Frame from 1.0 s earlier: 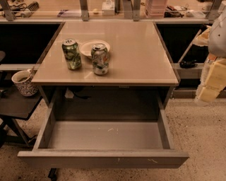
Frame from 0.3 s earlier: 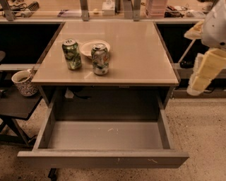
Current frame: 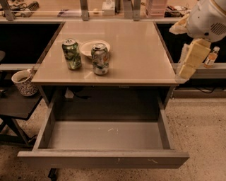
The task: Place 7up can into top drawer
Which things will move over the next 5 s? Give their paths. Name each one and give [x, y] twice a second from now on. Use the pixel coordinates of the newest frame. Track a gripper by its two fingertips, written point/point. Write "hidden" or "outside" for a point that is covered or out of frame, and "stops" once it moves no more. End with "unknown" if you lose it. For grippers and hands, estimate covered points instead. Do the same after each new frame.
robot gripper: [180, 80]/[170, 30] [165, 70]/[156, 27] [156, 66]/[148, 27] [150, 66]/[143, 28] [131, 65]/[124, 28] [113, 63]/[107, 28] [106, 65]/[100, 32] [103, 71]/[97, 42] [102, 73]/[96, 45] [98, 71]/[94, 49] [95, 66]/[94, 52]

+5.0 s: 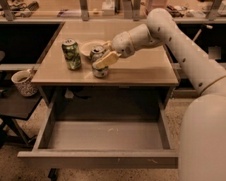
silver 7up can: [99, 62] [107, 62] [120, 64] [127, 78] [134, 92] [127, 106] [126, 109] [132, 118] [134, 122] stops
robot gripper: [95, 66]/[94, 52] [102, 67]/[102, 51] [112, 69]/[113, 51] [119, 84]/[120, 65] [125, 99]/[127, 80] [120, 112]/[121, 96] [118, 114]/[120, 101] [124, 123]/[126, 110] [126, 126]/[129, 113] [127, 126]/[129, 113] [127, 129]/[132, 110]

